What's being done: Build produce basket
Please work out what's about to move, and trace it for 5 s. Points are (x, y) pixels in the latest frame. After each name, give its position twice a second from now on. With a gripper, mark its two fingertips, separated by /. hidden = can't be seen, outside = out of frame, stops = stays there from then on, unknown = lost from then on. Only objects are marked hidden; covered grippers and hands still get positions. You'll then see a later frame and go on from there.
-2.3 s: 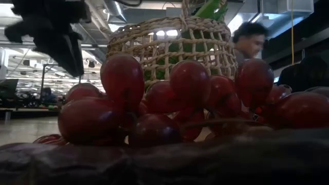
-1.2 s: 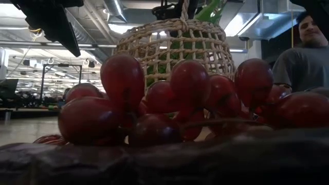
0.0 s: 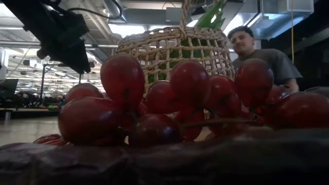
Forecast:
woven basket: (173, 76) (173, 76) (173, 76) (173, 76) (172, 76) (172, 76) (174, 76) (178, 77) (181, 78) stops
green leafy vegetable: (189, 51) (189, 51) (189, 51) (189, 51) (188, 51) (188, 51) (189, 51) (195, 52) (198, 52) stops
left gripper: (81, 75)/(90, 72) (99, 80)/(105, 77) (106, 88)/(113, 85) (96, 98)/(103, 95) (95, 87)/(99, 86) (95, 96)/(103, 94) (97, 105)/(109, 102) (105, 113)/(119, 108) (109, 115)/(124, 111) (112, 115)/(126, 111) (114, 116)/(127, 112)

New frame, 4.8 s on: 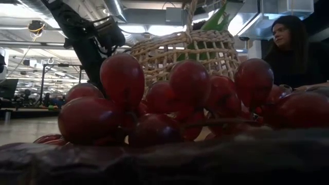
woven basket: (184, 79) (184, 79) (181, 78) (174, 78) stops
green leafy vegetable: (199, 53) (199, 53) (197, 53) (191, 52) stops
left gripper: (114, 116)/(127, 112) (115, 116)/(127, 112) (112, 112)/(122, 109) (99, 96)/(105, 94) (97, 84)/(102, 82) (101, 71)/(105, 69) (103, 51)/(107, 49) (105, 31)/(108, 30) (105, 24)/(109, 21) (103, 30)/(109, 24) (106, 39)/(111, 33)

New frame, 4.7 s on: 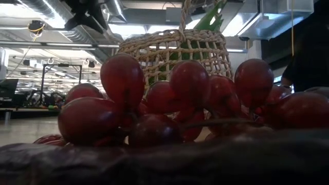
woven basket: (173, 78) (173, 78) (173, 78) (174, 78) (174, 77) (175, 75) (173, 61) (178, 46) (196, 36) (200, 26) (238, 36)
green leafy vegetable: (190, 52) (190, 52) (190, 52) (190, 52) (191, 52) (191, 51) (184, 44) (183, 38) (195, 33) (193, 27) (238, 32)
left gripper: (102, 34)/(107, 29) (108, 42)/(113, 35) (110, 47)/(114, 40) (111, 45)/(115, 40) (112, 43)/(116, 39) (115, 37)/(120, 35) (121, 15)/(127, 12) (123, 3)/(130, 0) outside outside (159, 2)/(165, 1)

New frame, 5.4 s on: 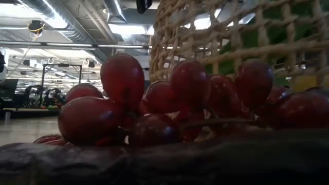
woven basket: (254, 46) (252, 49) (250, 51) (249, 53) (246, 55) stops
green leafy vegetable: (263, 35) (262, 36) (260, 38) (259, 39) (256, 40) (256, 40) (256, 40) (255, 40) (254, 40) stops
left gripper: (166, 5)/(172, 3) (163, 7)/(169, 4) (160, 8)/(166, 5) (148, 13)/(158, 7) (124, 27)/(140, 20) (125, 43)/(129, 37) (119, 57)/(129, 52) (119, 70)/(132, 66) (125, 83)/(139, 78) (131, 95)/(146, 90) (131, 104)/(146, 98)

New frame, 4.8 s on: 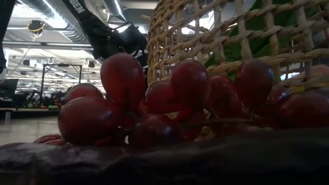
purple grape bunch: hidden hidden hidden hidden hidden hidden hidden (112, 86) (114, 58) (116, 23) hidden
left gripper: (135, 103)/(150, 98) (125, 105)/(140, 100) (115, 104)/(131, 99) (122, 98)/(138, 94) (130, 102)/(145, 98) (133, 108)/(144, 104) (133, 109)/(140, 107) (119, 83)/(127, 81) outside outside outside

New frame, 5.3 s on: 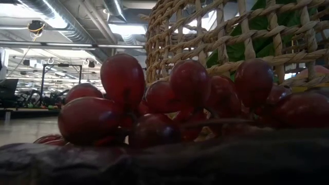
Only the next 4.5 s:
purple grape bunch: hidden hidden (196, 15) (187, 22) (188, 27) (191, 32) stops
left gripper: outside outside outside outside outside outside outside (130, 16)/(135, 14) (123, 22)/(132, 20) (115, 28)/(130, 25)

